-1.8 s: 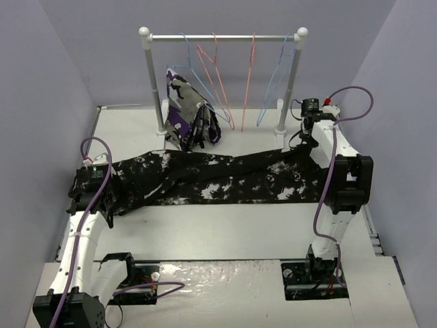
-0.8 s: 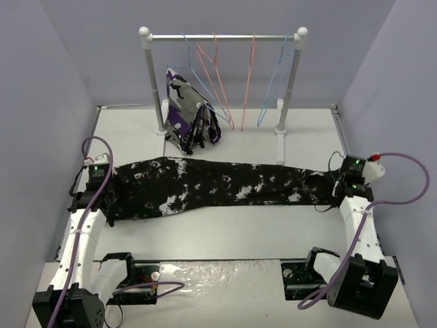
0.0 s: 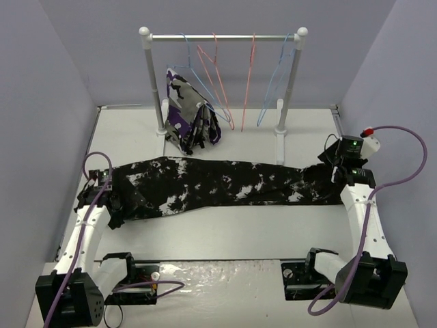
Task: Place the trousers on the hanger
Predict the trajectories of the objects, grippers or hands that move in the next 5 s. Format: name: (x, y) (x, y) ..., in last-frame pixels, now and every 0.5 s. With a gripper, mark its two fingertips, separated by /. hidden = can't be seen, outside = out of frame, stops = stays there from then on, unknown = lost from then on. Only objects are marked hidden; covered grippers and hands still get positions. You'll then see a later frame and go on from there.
robot's left gripper: (124, 220)/(142, 204) (125, 227)/(136, 209) (126, 208)/(126, 208) (106, 128)/(106, 128) (107, 173)/(107, 173) (110, 125)/(110, 125) (117, 165)/(117, 165) (96, 185)/(103, 179) (87, 189)/(100, 172) (93, 195)/(100, 177) (98, 175)/(98, 174)
robot's right gripper: (326, 158)/(335, 167) (294, 165)/(305, 172) (291, 166)/(302, 172) (291, 166)/(303, 172) (291, 171)/(303, 177) (291, 174)/(303, 179) (291, 175)/(303, 181) (291, 175)/(303, 181) (291, 177)/(303, 183) (291, 181)/(303, 186) (291, 182)/(303, 187)

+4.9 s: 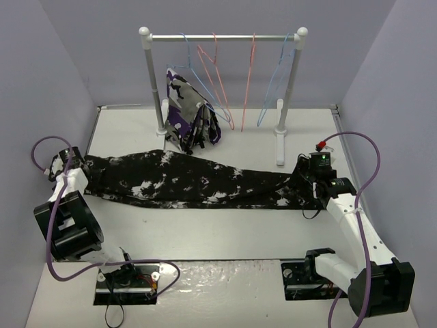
robot's left gripper: (98, 181)/(99, 181) (100, 130)/(101, 130) (97, 164)/(98, 164) (75, 176)/(85, 168) (98, 164)/(118, 155) (116, 187)/(139, 181) stops
robot's right gripper: (291, 182)/(303, 187) (291, 183)/(303, 187) (290, 182)/(302, 187) (293, 181)/(305, 187) (300, 160)/(317, 169) (297, 168)/(310, 174) (303, 132)/(303, 132) (314, 183)/(314, 183) (313, 169)/(313, 169) (315, 179)/(323, 191) (327, 161)/(343, 179)

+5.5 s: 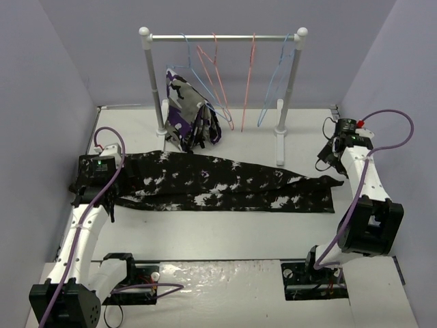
robot's right gripper: (327, 164)/(346, 177) (335, 174)/(351, 187) (335, 179)/(339, 182) (329, 167)/(329, 167) (327, 142)/(327, 142) (333, 198)/(335, 200) (329, 201)/(334, 206) (320, 200)/(330, 210) (316, 207)/(324, 215) (323, 186)/(330, 192) (321, 187)/(328, 193)

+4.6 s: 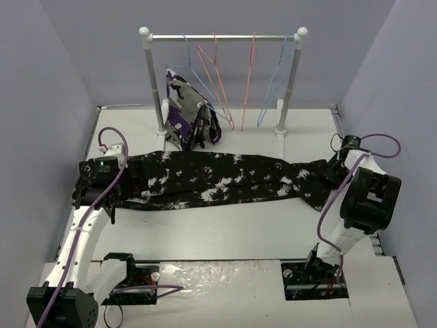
robot's left gripper: (122, 186)/(146, 181) (122, 186)/(146, 181) (122, 186)/(146, 181) (123, 186)/(146, 181) (123, 186)/(147, 181) (134, 190)/(154, 182) (145, 193)/(160, 177) (156, 196)/(169, 178) (158, 196)/(167, 183) (161, 184)/(161, 184) (150, 168)/(150, 168)
robot's right gripper: (323, 183)/(330, 189) (320, 189)/(327, 195) (322, 197)/(325, 200) (331, 189)/(331, 189) (337, 171)/(337, 171) (330, 169)/(337, 173) (325, 140)/(343, 150) (302, 143)/(324, 153) (298, 146)/(320, 156) (297, 151)/(319, 160) (299, 155)/(322, 164)

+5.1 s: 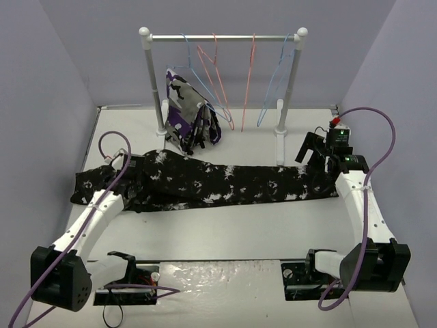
black and white patterned trousers: (196, 184) (196, 184) (200, 184) (213, 186) (218, 191) (218, 191) (218, 191) (216, 190) (213, 188) stops
robot's left gripper: (151, 184)/(152, 183) (144, 202)/(154, 195) (124, 184)/(143, 174) (120, 198)/(140, 187) (122, 212)/(141, 198) (127, 230)/(142, 212) (131, 226)/(140, 211) (123, 183)/(123, 183) (108, 173)/(108, 173) (99, 206)/(105, 201) (98, 177)/(111, 166)
robot's right gripper: (299, 159)/(321, 168) (299, 174)/(318, 187) (283, 175)/(292, 181) (315, 177)/(320, 189) (305, 170)/(317, 185) (273, 160)/(293, 168) (270, 165)/(291, 169) (268, 172)/(290, 173) (271, 172)/(294, 174) (275, 177)/(298, 179) (273, 178)/(294, 181)

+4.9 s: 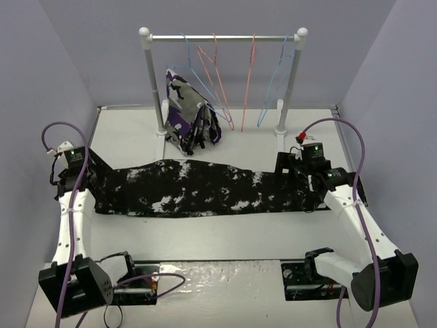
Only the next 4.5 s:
black and white patterned trousers: (212, 190) (211, 191) (206, 191) (205, 193) (198, 196) (187, 198) stops
robot's left gripper: (92, 182)/(105, 170) (118, 195)/(128, 184) (97, 202)/(104, 189) (110, 175)/(122, 165) (139, 186)/(150, 178) (107, 198)/(118, 188) (111, 176)/(131, 166) (127, 188)/(150, 184) stops
robot's right gripper: (274, 178)/(296, 181) (266, 198)/(271, 201) (262, 195)/(269, 200) (264, 190)/(281, 194) (270, 178)/(293, 182) (282, 179)/(305, 185) (307, 176)/(329, 188) (325, 172)/(345, 184) (316, 179)/(336, 186) (308, 178)/(313, 179)

